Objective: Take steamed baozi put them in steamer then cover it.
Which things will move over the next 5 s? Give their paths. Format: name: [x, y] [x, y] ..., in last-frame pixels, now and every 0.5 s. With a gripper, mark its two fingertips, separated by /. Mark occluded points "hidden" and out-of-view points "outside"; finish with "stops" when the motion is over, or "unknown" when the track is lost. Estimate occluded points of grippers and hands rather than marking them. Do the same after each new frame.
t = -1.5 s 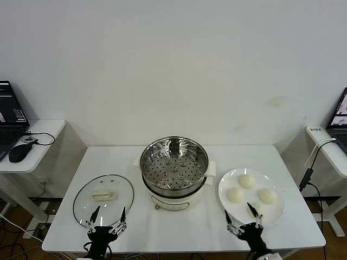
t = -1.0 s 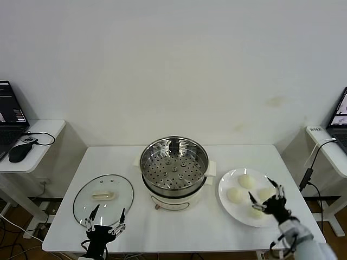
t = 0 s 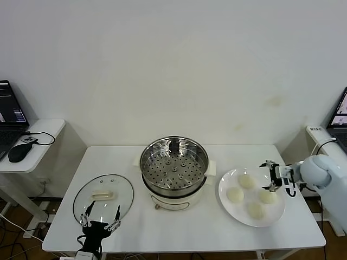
white baozi: [246, 181] [246, 181] [246, 180] [242, 176] [224, 159] [207, 142] [183, 138] [173, 148] [172, 151] stops
robot's left gripper: [94, 201]/[118, 206] [89, 201]/[113, 205] [88, 200]/[112, 205] [88, 200]/[112, 205] [88, 199]/[113, 203] [85, 198]/[109, 202] [82, 197]/[107, 201] [80, 197]/[105, 201] [79, 197]/[104, 201] [79, 194]/[104, 199] [80, 191]/[105, 196]
robot's right gripper: [259, 169]/[261, 188] [249, 171]/[252, 189] [245, 174]/[249, 190] [246, 175]/[248, 188] [245, 160]/[248, 173] [217, 128]/[221, 142] [178, 134]/[186, 146] [167, 145]/[179, 154] [166, 148]/[181, 156] [171, 139]/[186, 153] [215, 137]/[223, 156]

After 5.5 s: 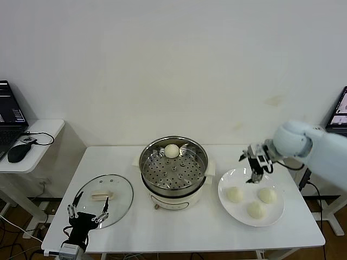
white baozi: [235, 195] [235, 195] [235, 195] [234, 194] [236, 190] [235, 176] [206, 168] [177, 159] [160, 161] [158, 164] [157, 165]
robot's left gripper: [82, 192]/[107, 197] [82, 194]/[106, 199] [81, 194]/[106, 199] [81, 195]/[106, 199] [80, 194]/[105, 199] [82, 191]/[106, 196] [80, 190]/[105, 195] [77, 188]/[102, 193] [76, 188]/[101, 193] [76, 187]/[101, 192] [79, 185]/[104, 191]
robot's right gripper: [241, 163]/[246, 184] [242, 183]/[248, 202] [236, 185]/[241, 204] [232, 188]/[236, 203] [235, 188]/[238, 199] [238, 167]/[241, 178] [210, 138]/[212, 150] [172, 146]/[174, 158] [160, 157]/[160, 168] [161, 152]/[162, 171] [199, 143]/[204, 162]

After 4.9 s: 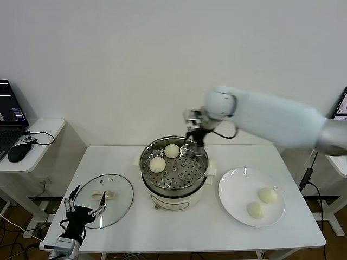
white baozi: [256, 210] [256, 210] [256, 210] [256, 210] [256, 210] [255, 209] [258, 200] [235, 164] [206, 145] [178, 163] [174, 174]
robot's left gripper: [78, 185]/[103, 191] [82, 186]/[107, 192] [83, 189]/[107, 194] [82, 189]/[107, 195] [81, 188]/[106, 194] [80, 188]/[105, 194] [80, 187]/[105, 193] [81, 186]/[106, 192] [77, 186]/[103, 191] [73, 185]/[99, 190] [71, 186]/[97, 191]
robot's right gripper: [188, 141]/[192, 160] [235, 161]/[243, 181] [255, 186]/[264, 206] [259, 199]/[267, 219] [257, 201]/[265, 221] [254, 203]/[259, 218] [255, 196]/[260, 209] [244, 155]/[247, 168] [202, 138]/[207, 151] [174, 159]/[183, 170] [170, 172]/[182, 180]

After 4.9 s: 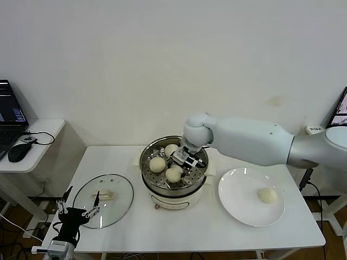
white baozi: [267, 196] [267, 196] [267, 196] [267, 196] [267, 196] [267, 196] [267, 196] [267, 195] [268, 187] [245, 153] [200, 144]
robot's right gripper: [170, 170]/[181, 179] [167, 173]/[183, 184] [179, 151]/[194, 167] [228, 144]/[236, 163] [261, 168]/[267, 188] [269, 184]/[275, 203] [268, 188]/[273, 207] [266, 190]/[269, 203] [268, 185]/[270, 196] [244, 151]/[246, 162] [202, 140]/[203, 152]

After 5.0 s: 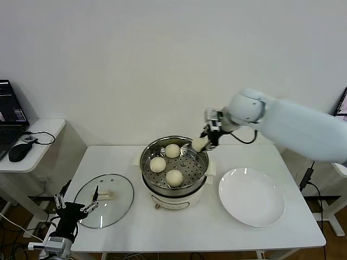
white baozi: [200, 144] [189, 157] [189, 160] stops
robot's left gripper: [70, 180]/[96, 186] [67, 181]/[94, 186] [67, 181]/[94, 186] [68, 180]/[95, 185] [72, 181]/[99, 186] [71, 182]/[97, 189] [84, 185]/[95, 199] [94, 188]/[98, 203] [98, 186]/[100, 200] [99, 182]/[101, 196] [100, 178]/[102, 192]
robot's right gripper: [202, 140]/[203, 152] [191, 152]/[191, 163] [190, 153]/[190, 170] [194, 141]/[191, 160] [205, 126]/[191, 143] [248, 135]/[228, 144] [293, 163]/[270, 165] [309, 181]/[285, 181] [310, 190]/[286, 188] [310, 193]/[286, 191] [310, 195]/[286, 194]

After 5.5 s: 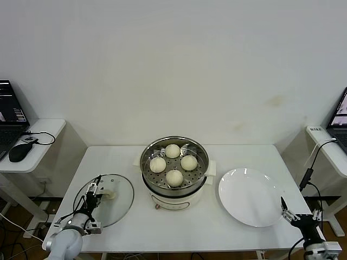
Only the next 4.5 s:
glass lid with cream handle: [103, 201] [100, 201] [96, 199] [90, 182] [104, 163] [133, 157] [158, 157] [172, 159] [175, 162] [175, 163]
robot's left gripper: [100, 175]/[103, 188] [99, 180]/[101, 186] [94, 180]/[95, 181] [83, 161]/[84, 163] [93, 140]/[94, 142] [130, 130]/[131, 132] [158, 131]/[158, 133] [171, 134]/[171, 135] [174, 138]/[174, 139] [172, 139]/[173, 141]
robot's right gripper: [308, 198]/[284, 197] [305, 199]/[281, 198] [298, 201]/[275, 201] [291, 201]/[268, 201] [282, 201]/[260, 203] [275, 202]/[252, 204] [269, 203]/[247, 206] [267, 204]/[245, 207] [265, 205]/[243, 208] [263, 206]/[241, 210]

